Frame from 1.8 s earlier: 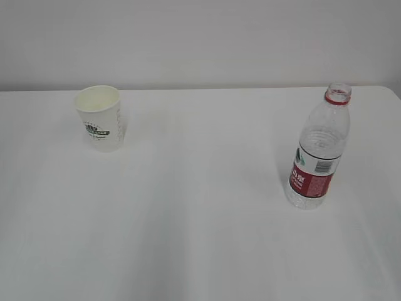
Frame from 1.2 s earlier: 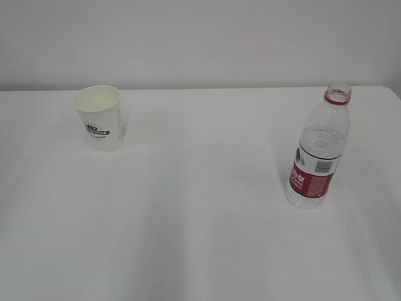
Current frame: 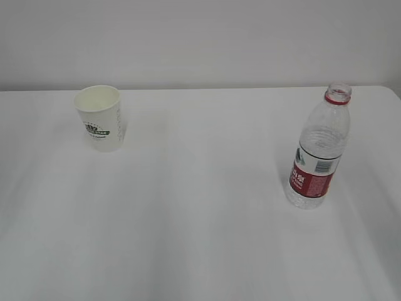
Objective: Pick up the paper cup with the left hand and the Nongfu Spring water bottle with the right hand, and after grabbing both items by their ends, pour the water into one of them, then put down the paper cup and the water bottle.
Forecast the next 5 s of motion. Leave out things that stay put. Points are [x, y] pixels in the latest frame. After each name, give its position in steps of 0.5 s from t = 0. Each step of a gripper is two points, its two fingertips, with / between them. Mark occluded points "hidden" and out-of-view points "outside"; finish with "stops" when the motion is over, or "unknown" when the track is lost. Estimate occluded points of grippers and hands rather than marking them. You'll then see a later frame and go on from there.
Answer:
robot's left gripper: outside outside outside/[8, 171] outside/[12, 199] outside/[30, 220] [16, 235]/[50, 240] [25, 235]/[55, 241] [41, 204]/[70, 210] [41, 200]/[70, 206] [43, 184]/[74, 190] [43, 170]/[77, 177]
robot's right gripper: outside outside [387, 137]/outside [378, 179]/outside [378, 197]/outside [361, 204]/[398, 193] [347, 219]/[382, 207] [347, 218]/[382, 207] [340, 228]/[374, 214] [332, 232]/[364, 213] [331, 208]/[363, 191]

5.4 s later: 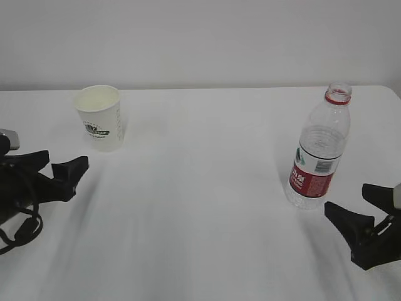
white paper cup: [101, 119] [101, 119] [101, 119] [101, 119] [101, 119] [101, 118] [100, 116] [100, 113] [99, 110] stops
robot's left gripper: [50, 158]/[83, 162] [64, 145]/[95, 148] [71, 133]/[101, 135] [78, 137]/[108, 142] [81, 146]/[109, 151] [85, 128]/[113, 132] [91, 127]/[118, 130] [92, 125]/[121, 126] [93, 123]/[123, 124] [97, 118]/[123, 119] [98, 120]/[121, 121]
robot's right gripper: [330, 209]/[362, 192] [330, 208]/[362, 193] [330, 208]/[362, 193] [330, 208]/[362, 193] [330, 208]/[362, 193] [329, 211]/[361, 197] [327, 219]/[358, 206] [327, 219]/[358, 206] stops

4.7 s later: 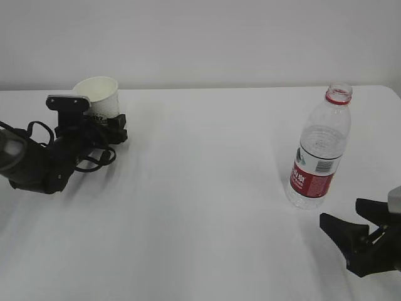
white paper cup: [99, 108] [98, 108] [91, 116] [82, 138] [88, 161] [108, 171] [116, 178] stops
robot's left gripper: [99, 119]/[122, 120] [98, 119]/[121, 121] [93, 127]/[117, 130] [84, 150]/[109, 155] [93, 172]/[116, 182] [116, 179]/[134, 196] [126, 189]/[141, 210] stops
robot's right gripper: [325, 220]/[355, 207] [325, 221]/[355, 207] [325, 221]/[355, 207] [324, 220]/[355, 206] [324, 220]/[355, 206] [324, 221]/[354, 207] [324, 217]/[354, 203] [319, 201]/[349, 187] [316, 203]/[345, 189] [312, 196]/[341, 183] [310, 191]/[339, 180]

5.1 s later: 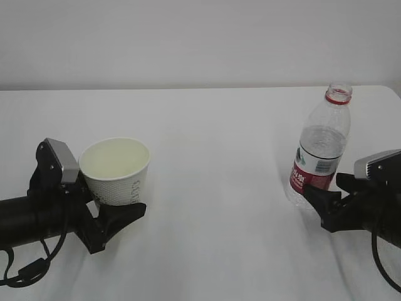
white paper cup: [116, 177] [113, 172] [113, 172] [113, 172] [113, 172] [113, 172] [117, 175] [125, 182] [128, 186] [157, 188] [190, 197]
clear water bottle with red label: [318, 149] [318, 146] [315, 140] [316, 140] [316, 139] [317, 138] [315, 139] [308, 142] [311, 127] [311, 120] [306, 122]
robot's left gripper: [126, 187]/[141, 207] [125, 181]/[141, 202] [125, 181]/[141, 202] [125, 181]/[141, 202] [125, 181]/[141, 201] [125, 181]/[141, 201] [125, 181]/[141, 202] [136, 190]/[150, 214] [140, 196]/[153, 221] [169, 192]/[181, 222] [207, 206]/[217, 242]
robot's right gripper: [309, 191]/[337, 180] [300, 184]/[327, 174] [297, 178]/[325, 166] [294, 176]/[324, 163] [293, 161]/[323, 148] [291, 161]/[319, 150] [289, 160]/[311, 150] [280, 167]/[300, 153] [282, 150]/[302, 134] [281, 148]/[301, 131] [277, 153]/[295, 135]

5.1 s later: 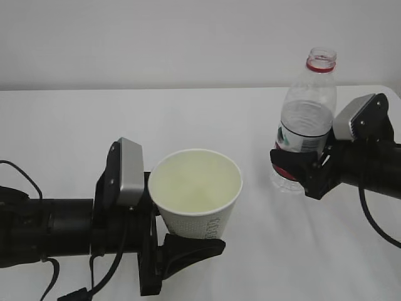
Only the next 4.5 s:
white paper cup: [195, 199] [204, 211] [205, 214] [206, 215] [206, 217] [206, 218] [207, 219] [206, 212] [207, 206] [209, 200]
clear water bottle with red label: [305, 123] [275, 129] [258, 112] [252, 113] [252, 114] [251, 115] [251, 117] [251, 111] [251, 106] [251, 102]
robot's left gripper: [208, 207]/[218, 243] [218, 219]/[227, 259] [218, 222]/[227, 262] [218, 223]/[227, 264] [218, 223]/[227, 264] [218, 223]/[227, 263] [221, 228]/[228, 269] [219, 218]/[229, 257] [219, 216]/[229, 254] [223, 207]/[233, 245]
robot's right gripper: [274, 154]/[293, 136] [246, 164]/[262, 142] [235, 148]/[250, 121] [234, 148]/[246, 117] [236, 143]/[245, 108] [236, 144]/[243, 108] [238, 139]/[244, 103] [238, 131]/[244, 94] [238, 122]/[246, 84] [239, 115]/[248, 77]

